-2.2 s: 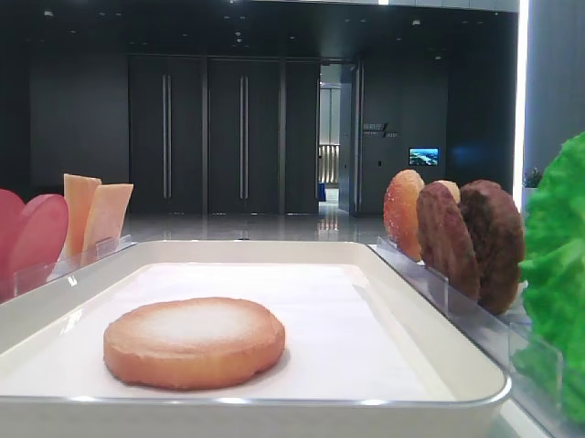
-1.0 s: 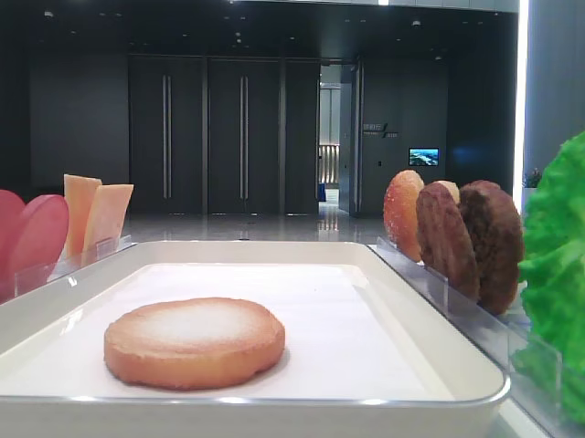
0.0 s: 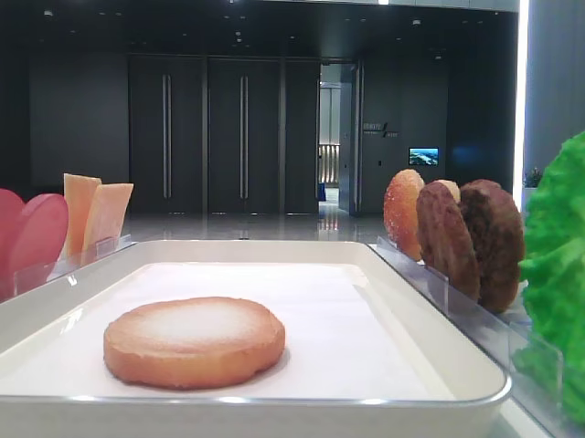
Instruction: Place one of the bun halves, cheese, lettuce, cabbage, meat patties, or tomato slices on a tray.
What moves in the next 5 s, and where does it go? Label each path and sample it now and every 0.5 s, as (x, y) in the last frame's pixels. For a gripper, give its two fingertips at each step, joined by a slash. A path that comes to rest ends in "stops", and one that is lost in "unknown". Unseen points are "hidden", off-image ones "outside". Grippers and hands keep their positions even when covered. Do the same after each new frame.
green lettuce leaf: (581, 248) (581, 248) (581, 248) (581, 248) (581, 248) (581, 248) (581, 248) (581, 248) (581, 248) (583, 247) (555, 192)
robot's right gripper: outside outside outside outside (576, 52)/outside (560, 56)/outside (567, 117)/outside (559, 169)/outside outside outside outside

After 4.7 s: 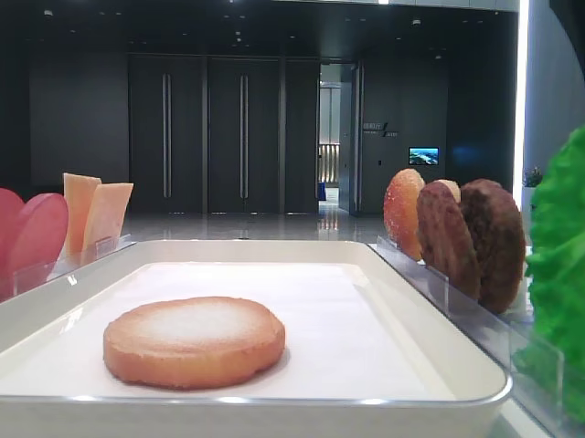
green lettuce leaf: (583, 240) (532, 154) (379, 71) (233, 49) (108, 96) (94, 164) (111, 216) (122, 243) (140, 261) (153, 275) (155, 278)
robot's right gripper: outside (559, 58)/(562, 58) outside outside (106, 1)/(109, 3) (89, 97)/(92, 99) (130, 137)/(132, 139) (136, 161)/(139, 163) (158, 174)/(160, 176) (175, 200)/(178, 201) (176, 200)/(179, 202)

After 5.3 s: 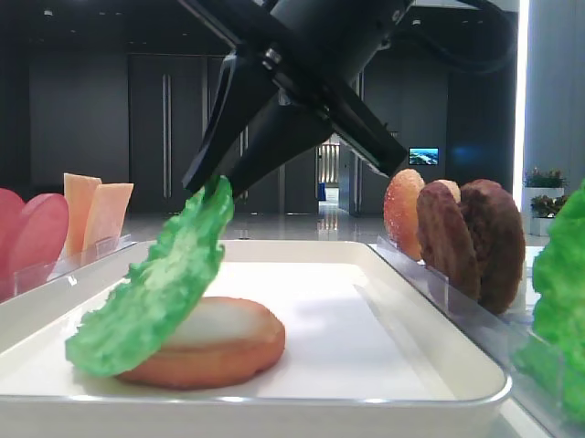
green lettuce leaf: (157, 283) (144, 333) stops
robot's right gripper: (172, 196)/(189, 208) (177, 199)/(246, 239) (285, 187)/(350, 205) (369, 161)/(432, 164) (463, 91)/(522, 94) outside outside outside outside outside outside

